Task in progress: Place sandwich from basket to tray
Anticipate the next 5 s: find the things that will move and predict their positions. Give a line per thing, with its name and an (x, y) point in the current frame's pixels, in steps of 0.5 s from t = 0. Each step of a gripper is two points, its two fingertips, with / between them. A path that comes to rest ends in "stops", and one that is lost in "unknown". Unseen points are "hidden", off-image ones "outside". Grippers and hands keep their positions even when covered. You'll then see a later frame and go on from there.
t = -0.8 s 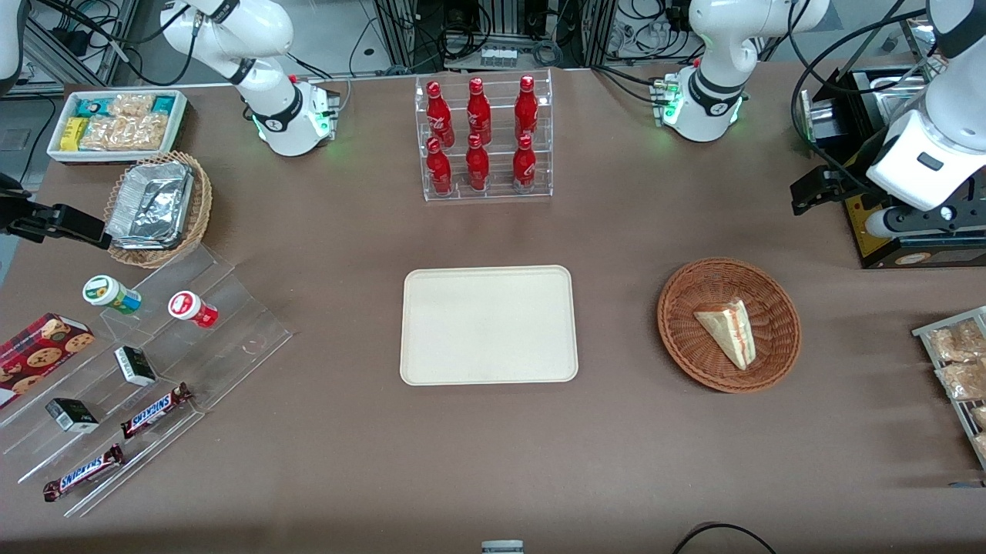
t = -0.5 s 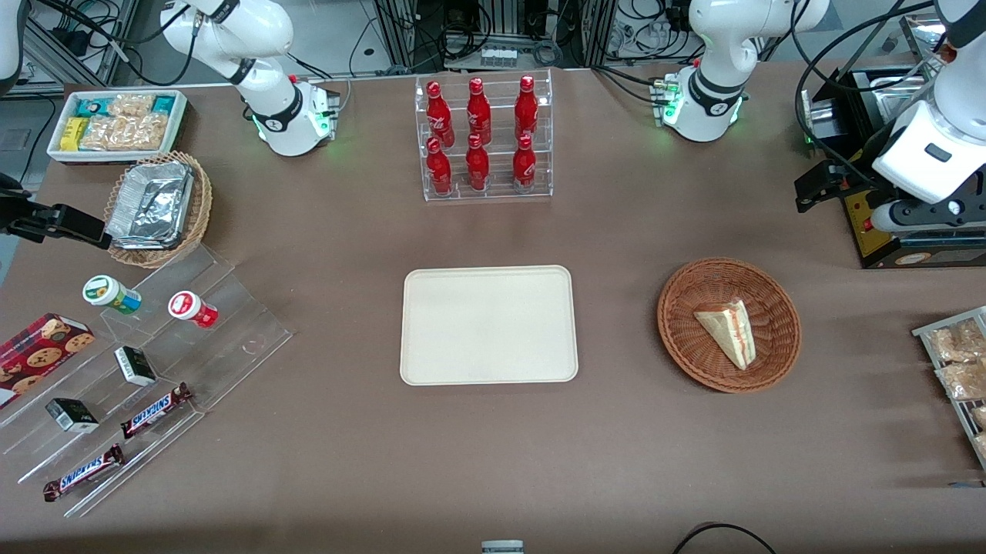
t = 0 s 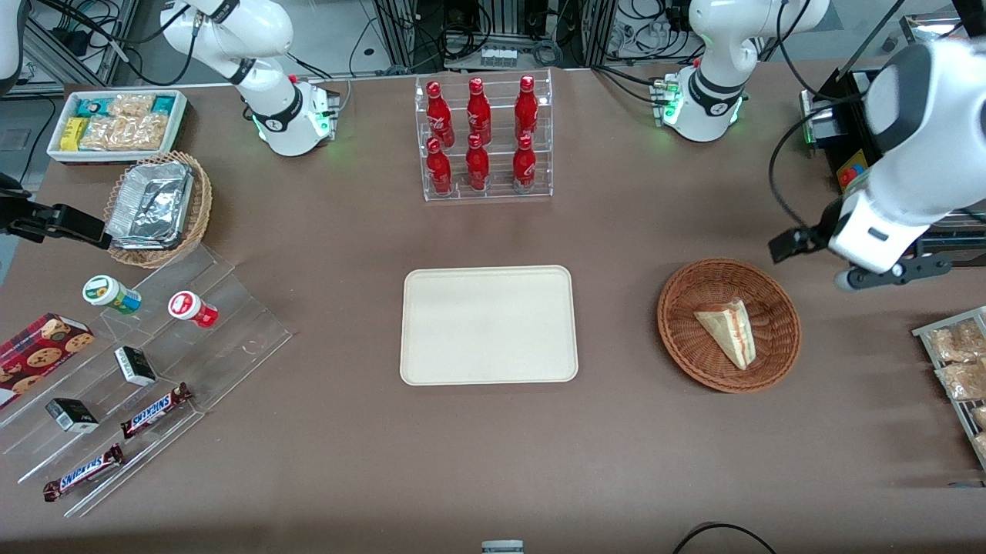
triangular sandwich: (730, 331) (730, 331) (730, 331) (730, 331) (730, 331) (730, 329) (677, 325) (592, 330) (536, 336) (513, 342) (513, 342)
gripper: (777, 256)/(831, 246) (754, 285)/(798, 267) (731, 306)/(769, 288) (724, 318)/(761, 300) (713, 324)/(742, 309) (725, 316)/(735, 311) (684, 302)/(691, 301) (584, 297)/(592, 297) (531, 311)/(538, 311) (514, 321)/(520, 321) (504, 322)/(527, 325)

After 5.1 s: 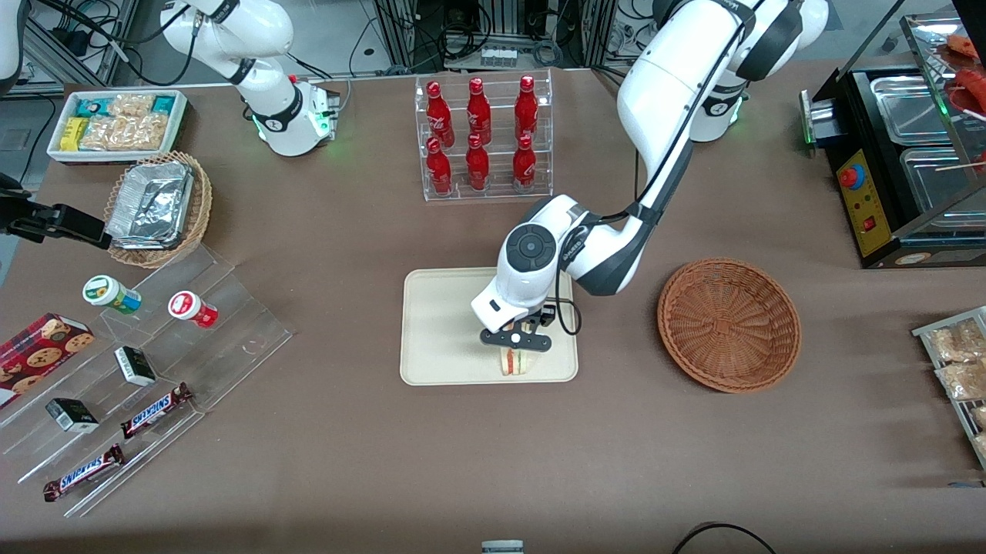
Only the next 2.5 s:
gripper: (501, 322)/(529, 325) (515, 332)/(560, 334) (607, 356)/(656, 358) (665, 345)/(719, 345) (756, 289)/(817, 287) unknown

